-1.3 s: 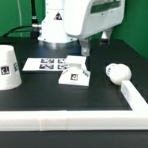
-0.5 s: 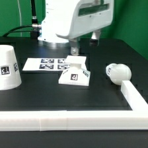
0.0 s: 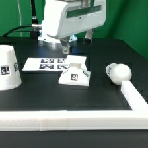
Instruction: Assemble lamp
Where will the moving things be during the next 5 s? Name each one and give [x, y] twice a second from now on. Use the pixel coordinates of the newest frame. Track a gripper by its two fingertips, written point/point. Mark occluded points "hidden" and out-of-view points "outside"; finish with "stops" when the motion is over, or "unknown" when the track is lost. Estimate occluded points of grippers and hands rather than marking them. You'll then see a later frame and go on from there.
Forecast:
white lamp base: [75, 72] [75, 72] [75, 72] [75, 72] [75, 72] [75, 72] [75, 72] [74, 72] [74, 72] [81, 81] [95, 91]
gripper: [69, 52]/[85, 45] [65, 51]/[87, 47] [61, 51]/[86, 49] [59, 51]/[85, 51] [61, 54]/[85, 55] [64, 56]/[88, 57] [64, 60]/[88, 61] [67, 61]/[85, 61] [67, 61]/[85, 61] [70, 67]/[90, 67] [82, 78]/[105, 76]

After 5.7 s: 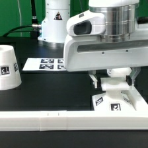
gripper: [101, 86]/[126, 84] [98, 86]/[130, 84] [93, 71]/[123, 68] [108, 63]/[136, 62] [108, 64]/[135, 62] [109, 61]/[135, 59] [110, 63]/[134, 62] [109, 68]/[133, 65] [109, 69]/[132, 66] [110, 73]/[133, 70] [109, 76]/[130, 73]

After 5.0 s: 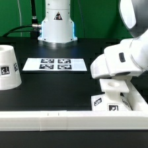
white lamp bulb: [120, 74] [120, 74] [115, 51] [112, 43] [109, 35] [106, 38] [107, 37] [111, 38] [110, 44] [113, 47] [118, 52]
gripper: [109, 76]/[130, 73] [110, 76]/[129, 73] [106, 59]/[126, 53] [102, 53]/[123, 48] [96, 42]/[118, 37] [93, 40]/[117, 36] [94, 37]/[119, 34] [97, 34]/[122, 33] [98, 39]/[124, 39] [101, 43]/[126, 42] [106, 50]/[131, 49]

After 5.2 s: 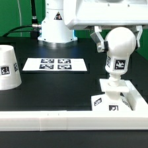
white lamp bulb: [120, 55] [120, 55] [119, 55] [118, 58] [117, 62] [116, 64] [115, 64] stops
gripper: [107, 50]/[131, 49] [107, 50]/[131, 49] [107, 50]/[131, 49] [105, 53]/[129, 51] [105, 58]/[129, 57] [104, 60]/[128, 58] [102, 59]/[131, 57] [101, 47]/[130, 45] [105, 50]/[134, 46] [99, 53]/[127, 48] [98, 56]/[126, 51]

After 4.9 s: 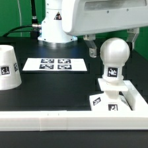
white lamp base: [111, 99] [112, 99] [113, 99] [115, 99] [115, 101] stops
white lamp bulb: [114, 64] [114, 64] [115, 64] [116, 65] [118, 66] [119, 66] stops
gripper: [99, 55]/[126, 50] [101, 56]/[123, 52] [101, 56]/[127, 52] [102, 55]/[130, 54] [108, 56]/[134, 57] [111, 56]/[134, 58] [105, 56]/[137, 57] [104, 58]/[139, 56] [105, 59]/[135, 55] [109, 59]/[129, 53] [112, 60]/[122, 53]

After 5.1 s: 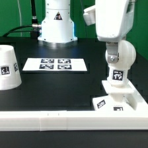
white lamp bulb: [120, 67] [120, 67] [119, 67] [119, 67] [117, 67] [116, 67] [117, 67] [118, 68] [118, 68] [117, 68] [117, 68]
gripper: [113, 60]/[120, 53] [122, 62]/[113, 54] [128, 66]/[111, 58] [127, 67]/[113, 60] [123, 68]/[114, 60] [115, 68]/[117, 60] [110, 67]/[122, 61] [107, 67]/[128, 62] [104, 66]/[131, 63] [103, 65]/[132, 64] [104, 63]/[131, 66]

